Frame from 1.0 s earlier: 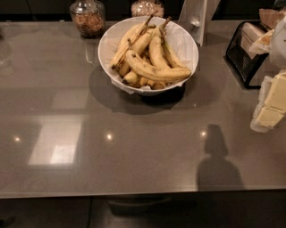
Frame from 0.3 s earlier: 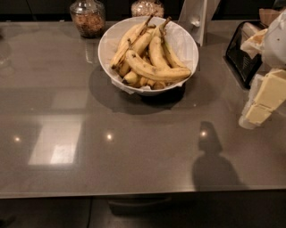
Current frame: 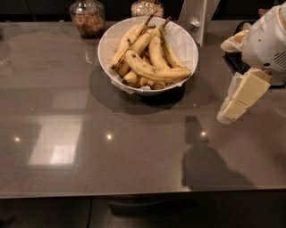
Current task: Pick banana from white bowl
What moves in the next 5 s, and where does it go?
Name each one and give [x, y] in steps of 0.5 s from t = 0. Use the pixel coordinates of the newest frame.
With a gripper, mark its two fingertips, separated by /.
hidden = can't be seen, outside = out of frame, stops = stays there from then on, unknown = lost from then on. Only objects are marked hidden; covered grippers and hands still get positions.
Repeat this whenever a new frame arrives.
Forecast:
robot gripper: [222, 119]/[222, 46] [192, 104]/[196, 39] [180, 99]/[186, 35] [171, 95]/[179, 36] [152, 86]/[161, 43] [146, 83]/[154, 46] [140, 80]/[147, 50] [140, 80]/[146, 56] [142, 84]/[148, 61] [144, 81]/[150, 64] [148, 78]/[153, 60]

